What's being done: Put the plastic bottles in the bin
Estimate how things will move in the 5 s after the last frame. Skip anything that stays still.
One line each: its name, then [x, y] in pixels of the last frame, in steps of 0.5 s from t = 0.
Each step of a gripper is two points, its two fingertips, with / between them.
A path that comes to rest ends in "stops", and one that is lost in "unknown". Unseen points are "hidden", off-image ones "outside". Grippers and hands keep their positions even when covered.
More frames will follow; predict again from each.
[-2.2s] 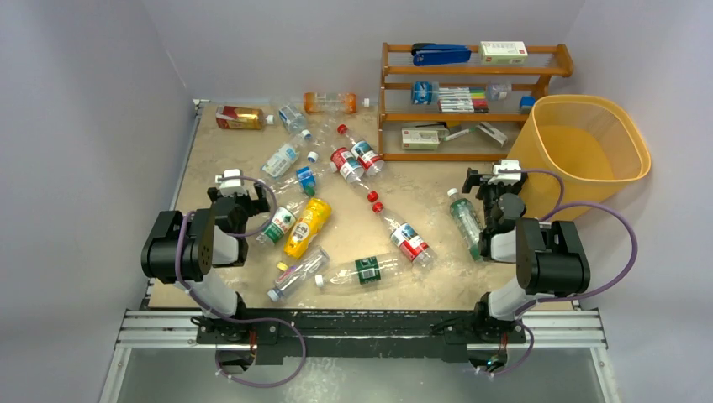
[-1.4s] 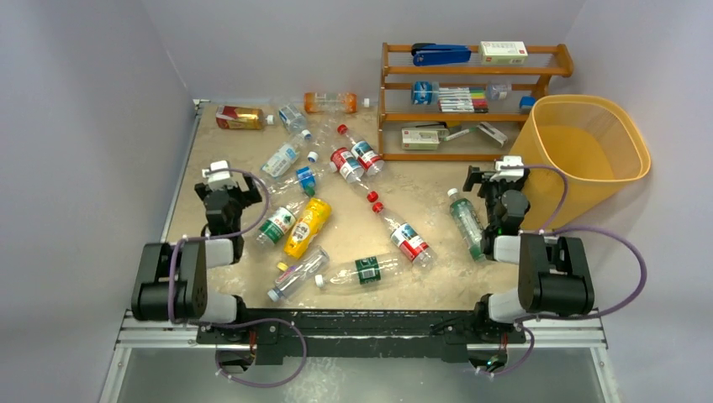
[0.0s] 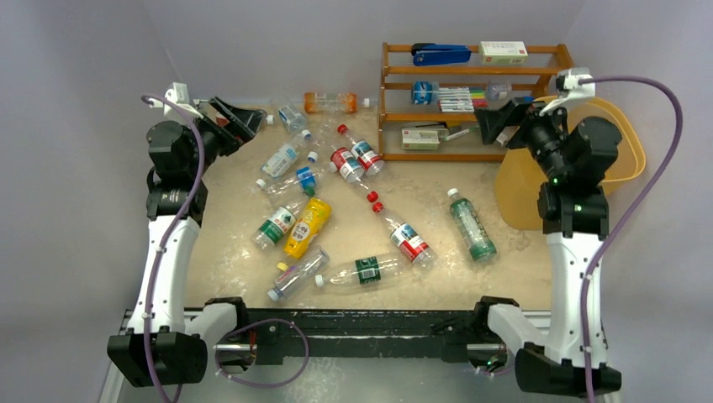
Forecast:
yellow bin: [567, 163] [567, 162] [566, 161] [561, 160] [555, 169] [536, 168] [522, 166] [519, 167] [518, 167] [518, 166] [519, 161]
green tea bottle: [471, 226] [471, 226] [471, 226] [471, 226] [471, 226] [458, 231] [446, 235] [443, 235] [451, 233] [456, 230] [461, 229]
left gripper: [215, 98]/[263, 114] [221, 101]/[273, 119] [230, 112]/[281, 134] [234, 121]/[284, 142] [234, 122]/[284, 143] [234, 123]/[285, 144] [235, 125]/[285, 147] [238, 128]/[285, 152] [241, 129]/[285, 155] stops
right gripper: [477, 111]/[509, 145] [508, 100]/[526, 111] [503, 124]/[524, 130] [508, 140]/[526, 145] [508, 138]/[523, 142] [491, 135]/[506, 139] [477, 127]/[494, 132] [476, 116]/[496, 123] [479, 114]/[499, 121] [470, 117]/[487, 121] [470, 119]/[486, 123]

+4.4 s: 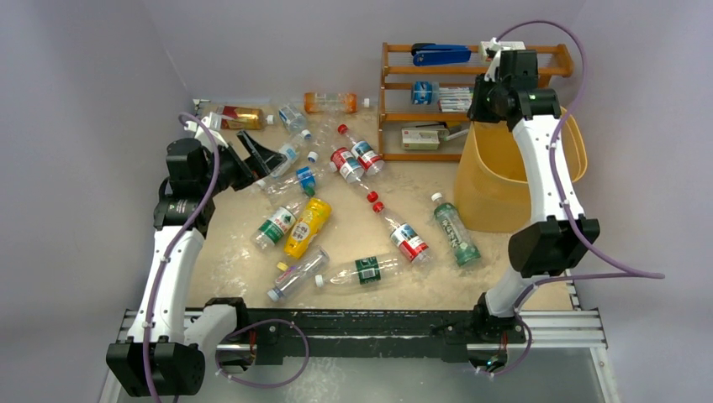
yellow bin: [518, 167] [519, 162] [520, 156] [522, 156] [524, 157] [527, 157] [529, 158] [531, 159] [533, 159] stops
left gripper: [242, 130]/[285, 157] [242, 132]/[286, 159] [243, 133]/[286, 161] [242, 135]/[285, 163] [241, 137]/[284, 164] [241, 139]/[283, 166] [240, 141]/[282, 167] [239, 143]/[281, 168] [238, 145]/[280, 170] stops
right gripper: [470, 117]/[487, 121] [470, 118]/[486, 122] [469, 120]/[485, 123] [465, 127]/[481, 131] [459, 136]/[476, 139] [453, 145]/[472, 148] [447, 154]/[467, 157] [442, 163]/[462, 166] [436, 172]/[457, 175] [430, 181]/[453, 184] [425, 190]/[448, 193]

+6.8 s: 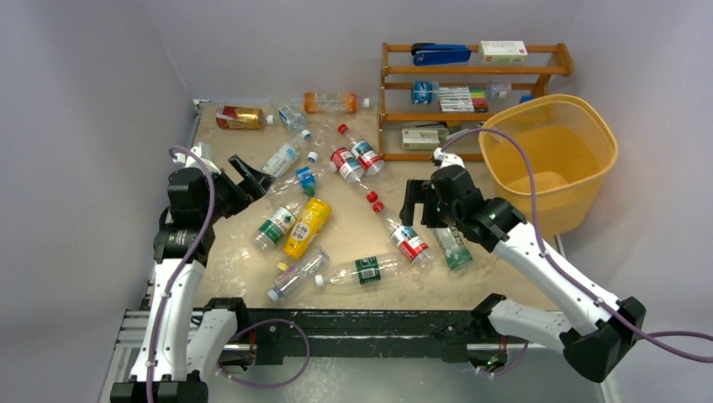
yellow bin: [546, 163] [570, 177] [572, 178] [572, 178] [569, 179] [559, 183] [533, 169] [518, 161] stops
green tea bottle: [449, 235] [450, 234] [456, 231] [463, 228] [467, 227] [468, 227] [461, 229] [450, 234] [446, 235] [450, 233] [458, 230]
right gripper: [404, 222]/[431, 225] [450, 168]/[475, 174] [475, 155]/[498, 162] [497, 146]/[520, 153] [509, 144]/[525, 150] [515, 137]/[529, 141] [489, 128]/[504, 132] [469, 120]/[489, 126] [455, 126]/[482, 132] [420, 166]/[448, 168] [382, 222]/[408, 218]

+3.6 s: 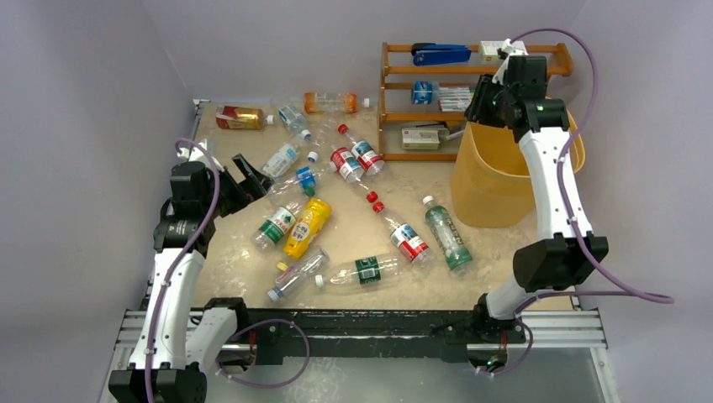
clear bottle with red label and cap: [405, 236] [405, 236] [405, 236] [405, 236] [405, 238] [401, 241] [399, 230] [431, 163] [494, 111] [521, 105] [519, 115]
left gripper: [237, 154]/[273, 180] [236, 154]/[272, 180] [237, 154]/[272, 182] [238, 155]/[272, 183] [240, 157]/[273, 185] [241, 158]/[273, 186] [243, 161]/[276, 190] [243, 162]/[276, 191] [243, 163]/[277, 191] [246, 166]/[279, 195] [267, 176]/[293, 205]
right gripper: [467, 118]/[488, 125] [452, 128]/[480, 133] [409, 179]/[438, 179] [381, 225]/[407, 220] [378, 235]/[403, 228] [377, 241]/[399, 231] [381, 229]/[403, 221] [416, 163]/[441, 162] [478, 111]/[505, 116] [506, 101]/[532, 109] [500, 108]/[528, 119]

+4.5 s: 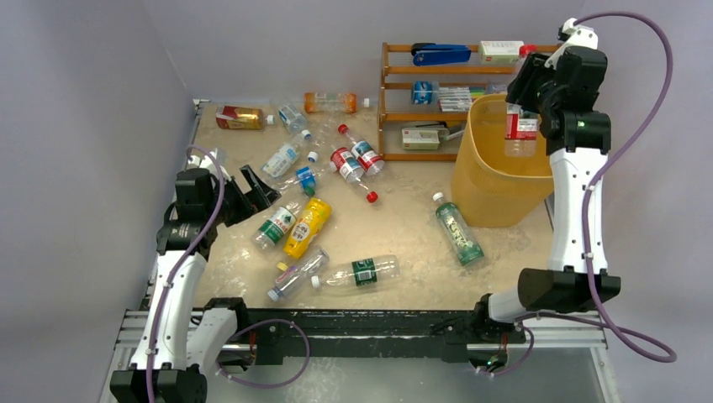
clear bottle with red label and cap: [522, 105] [519, 116] [515, 127] [511, 138] [507, 150] [504, 161] [500, 172] [498, 178] stops
clear bottle with dark green label: [358, 273] [358, 273] [359, 274] [359, 275] [360, 275] [360, 276] [361, 277] [361, 277] [360, 278] [371, 267] [402, 219]
left gripper: [246, 166]/[280, 195] [269, 176]/[294, 206] [291, 187]/[308, 217] [314, 198]/[322, 228] [336, 208]/[336, 239] [359, 219]/[351, 250] [382, 229]/[365, 261] [399, 251]/[373, 282] [401, 267]/[374, 294] [409, 256]/[384, 281] [429, 211]/[407, 236]
right gripper: [508, 100]/[534, 109] [500, 109]/[527, 120] [491, 118]/[521, 131] [483, 126]/[515, 142] [474, 135]/[509, 153] [466, 144]/[503, 164] [458, 152]/[497, 175] [451, 159]/[492, 183] [449, 163]/[490, 186] [453, 157]/[496, 182] [467, 149]/[513, 166]

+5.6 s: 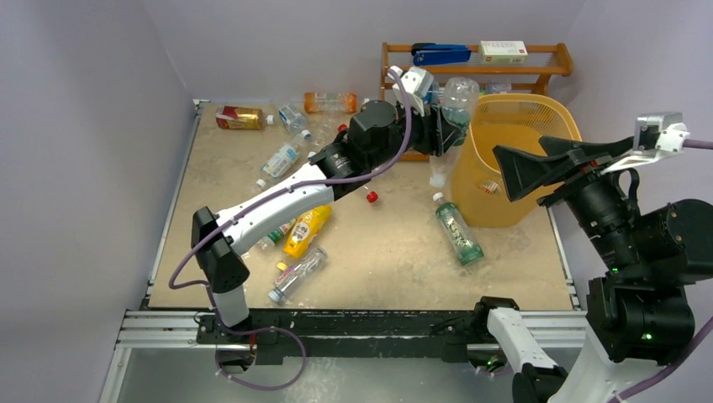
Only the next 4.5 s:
clear bottle with dark green label: [451, 128] [470, 95] hidden hidden [510, 167] stops
left gripper: [461, 127]/[443, 153] [480, 95]/[459, 123] [487, 86]/[465, 113] [463, 87]/[439, 115] [411, 109]/[386, 141] [416, 180]/[410, 201] [436, 181]/[463, 214] [440, 187]/[457, 223] [445, 192]/[450, 227] [446, 203]/[440, 229]
right gripper: [494, 146]/[543, 138] [500, 151]/[550, 139] [497, 149]/[547, 138] [484, 145]/[531, 150] [469, 149]/[510, 181] [469, 150]/[509, 181] [472, 149]/[512, 182] [472, 152]/[512, 185] [470, 155]/[510, 189] [467, 158]/[508, 192]

